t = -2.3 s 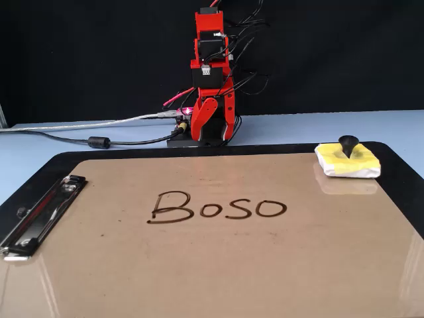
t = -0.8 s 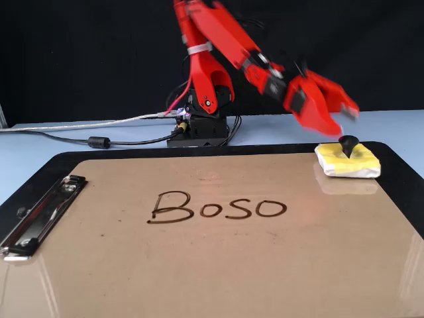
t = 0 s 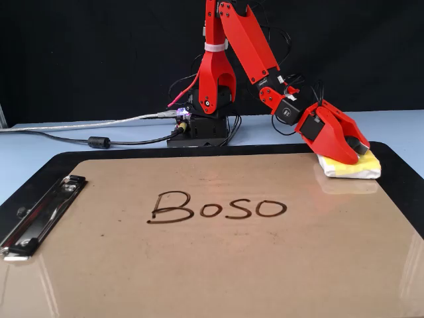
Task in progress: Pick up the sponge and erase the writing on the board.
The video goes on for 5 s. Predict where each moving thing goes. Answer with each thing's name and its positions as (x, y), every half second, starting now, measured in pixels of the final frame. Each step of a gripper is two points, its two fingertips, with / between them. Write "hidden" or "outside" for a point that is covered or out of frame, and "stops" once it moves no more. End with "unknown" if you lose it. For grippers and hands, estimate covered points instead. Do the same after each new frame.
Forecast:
yellow and white sponge with black knob: (348, 161) (330, 137) (208, 131) (167, 166) (147, 221) (181, 174) (152, 197) (161, 198) (170, 199) (180, 199) (178, 199)
red robot gripper: (356, 162)/(366, 152) (342, 137)/(352, 130) (196, 132)/(207, 131) (149, 168)/(160, 170) (124, 221)/(136, 223) (165, 176)/(176, 177) (132, 195)/(143, 197) (143, 196)/(155, 198) (154, 197)/(166, 199) (165, 197)/(178, 199) (163, 198)/(175, 200)

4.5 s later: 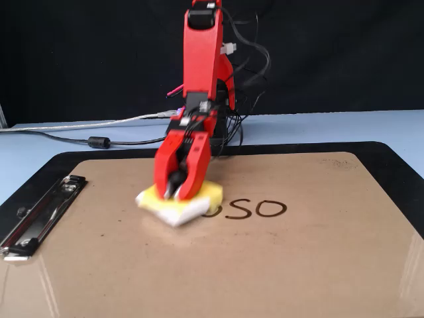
yellow and white sponge with black knob: (180, 199) (178, 199) (174, 205) (172, 220) (211, 180) (218, 197) (226, 215) (244, 203) (243, 180) (265, 210) (293, 214)
red robot gripper: (165, 197)/(178, 199) (163, 198)/(175, 200) (158, 205)/(171, 207) (156, 222)/(170, 224) (202, 185)/(215, 185) (211, 204)/(225, 204) (219, 223)/(234, 222) (242, 210)/(256, 207) (241, 186)/(254, 184) (266, 217)/(280, 215) (298, 221)/(312, 217)

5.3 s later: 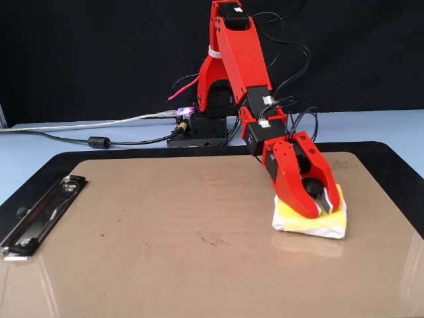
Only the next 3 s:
yellow and white sponge with black knob: (310, 209) (327, 146) (339, 154) (338, 158) stops
red robot gripper: (317, 217)/(331, 212) (336, 152)/(348, 143) (351, 159)/(363, 150) (348, 163)/(367, 150) (292, 126)/(321, 116) (194, 137)/(223, 136) (195, 140)/(223, 140)

